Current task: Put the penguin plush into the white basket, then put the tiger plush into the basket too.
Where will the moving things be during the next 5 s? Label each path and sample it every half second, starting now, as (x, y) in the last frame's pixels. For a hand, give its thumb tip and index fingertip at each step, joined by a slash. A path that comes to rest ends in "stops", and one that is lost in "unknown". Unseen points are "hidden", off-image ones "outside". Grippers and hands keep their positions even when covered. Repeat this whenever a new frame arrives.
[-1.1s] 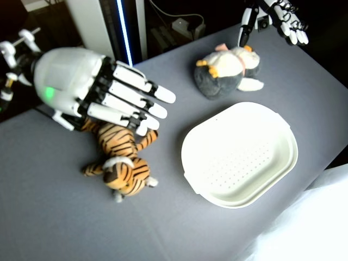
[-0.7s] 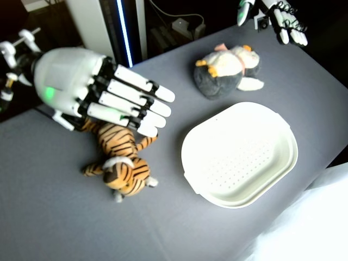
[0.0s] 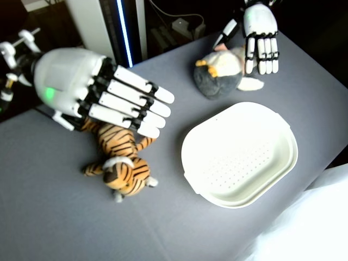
grey and white penguin plush: (227, 71) (228, 71) (229, 69) (241, 74) (261, 85) (273, 97) (271, 109) (272, 114) (279, 120) stops
left robot hand: (131, 85)/(172, 99) (131, 86)/(172, 101) (130, 87)/(170, 102) (129, 88)/(169, 104) (128, 89)/(168, 106) (128, 90)/(167, 107) (127, 91)/(167, 108) (126, 92)/(166, 110) (125, 95)/(165, 111) (122, 92)/(161, 103) (110, 108)/(133, 124)
right robot hand: (215, 48)/(249, 72) (225, 50)/(247, 83) (232, 49)/(249, 78) (246, 51)/(264, 78) (267, 57)/(288, 86) (279, 66)/(302, 96) (277, 80)/(300, 109) (270, 88)/(295, 116) (260, 98)/(289, 122) (240, 73)/(276, 84) (225, 58)/(250, 68)

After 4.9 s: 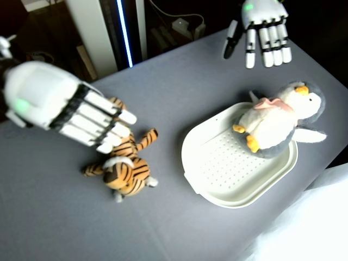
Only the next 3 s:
orange striped tiger plush: (120, 154) (120, 154) (133, 153) (146, 152) (184, 148) (232, 148) (223, 158)
left robot hand: (110, 105)/(135, 121) (109, 116)/(127, 135) (120, 120)/(139, 133) (132, 124)/(152, 131) (166, 122)/(188, 124) (215, 127)/(238, 127) (210, 137)/(234, 140)
right robot hand: (226, 58)/(250, 67) (224, 60)/(251, 69) (224, 59)/(253, 69) (224, 59)/(254, 69) (224, 59)/(257, 69) stops

